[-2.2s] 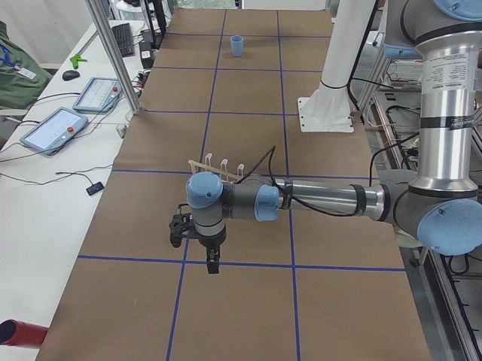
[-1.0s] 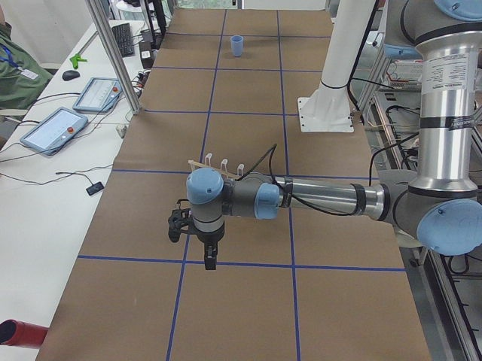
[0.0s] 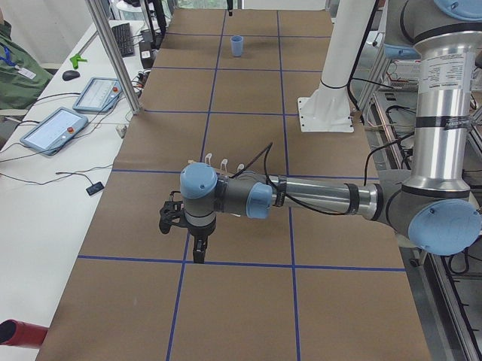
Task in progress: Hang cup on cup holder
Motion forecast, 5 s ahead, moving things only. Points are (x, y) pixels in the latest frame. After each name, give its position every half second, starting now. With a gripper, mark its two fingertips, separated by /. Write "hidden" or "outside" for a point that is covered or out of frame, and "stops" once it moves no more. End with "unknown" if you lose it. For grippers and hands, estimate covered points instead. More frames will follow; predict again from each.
light blue cup: (237, 46) (237, 46) (237, 46) (237, 46) (237, 46) (237, 46) (234, 39) (231, 31) (228, 24) (225, 17) (238, 19)
robot's left gripper: (201, 259)/(205, 233) (199, 257)/(203, 231) (199, 256)/(203, 229) (198, 255)/(202, 229) (197, 255)/(202, 229) (198, 255)/(202, 229) (196, 254)/(200, 227) (180, 232)/(188, 207) (169, 187)/(176, 163) (180, 148)/(183, 123) (206, 116)/(206, 92)
robot's right gripper: (229, 15)/(228, 10) (233, 29)/(231, 23) (235, 34)/(233, 28) (236, 37)/(234, 31) (237, 39)/(236, 34) (236, 39)/(235, 39) (232, 33)/(232, 32) (224, 25)/(224, 25) (220, 22)/(220, 22) (224, 17)/(224, 17) (237, 19)/(237, 20)

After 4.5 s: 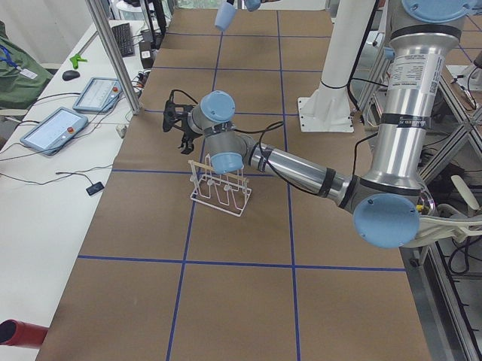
light blue cup: (224, 17) (239, 19) (251, 21) (257, 21) (262, 20) (265, 20) (265, 20) (265, 20) (266, 20) (262, 21) (258, 22)
robot's left gripper: (182, 145)/(185, 121) (208, 114)/(207, 90) (226, 76)/(222, 53) (246, 56)/(240, 35) (254, 47)/(248, 26) (258, 43)/(252, 22) (262, 41)/(256, 21) (266, 39)/(259, 19) stops
robot's right gripper: (225, 17)/(225, 17) (238, 20)/(238, 21) (254, 27)/(254, 28) (262, 29)/(262, 30) (263, 28)/(263, 29) (264, 28)/(264, 29) (264, 28)/(264, 29) (264, 29)/(264, 30) (264, 28)/(264, 30) (264, 21)/(263, 36) (262, 21)/(261, 39)

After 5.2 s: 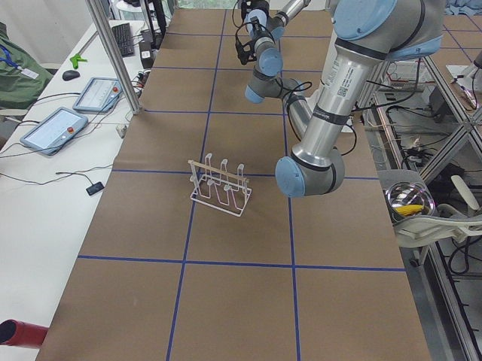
light blue cup: (257, 23) (241, 35) (226, 48) (217, 68) (209, 89) (201, 111) (209, 126) (216, 140) (211, 143) (207, 146) (204, 149)
robot's left gripper: (259, 38)/(254, 22) (238, 47)/(234, 30) (217, 65)/(216, 47) (201, 81)/(201, 64) (196, 102)/(199, 86) (200, 116)/(203, 100) (209, 136)/(212, 121) (213, 142)/(216, 128) (206, 142)/(209, 129) (199, 147)/(203, 134) (200, 149)/(203, 137)
robot's right gripper: (259, 20)/(258, 37) (238, 17)/(237, 31) (217, 21)/(213, 26) (212, 13)/(207, 11) (222, 14)/(218, 10) (228, 13)/(226, 6) (234, 6)/outside stops

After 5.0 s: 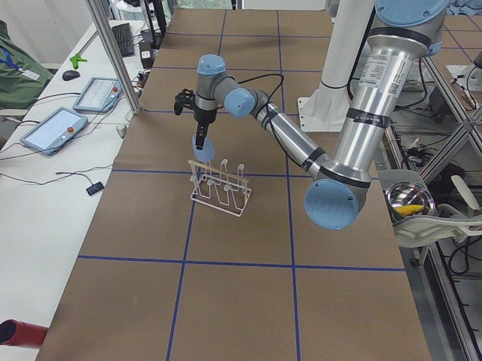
light blue cup: (203, 148) (206, 154) (209, 159) (211, 163) hidden hidden hidden (211, 163) stops
robot's left gripper: (200, 149)/(203, 137) (202, 151)/(206, 139) (202, 156)/(205, 145) (202, 155)/(207, 141) (187, 164)/(195, 148) (197, 207)/(203, 185) (205, 255)/(210, 229) (211, 267)/(215, 240) stops

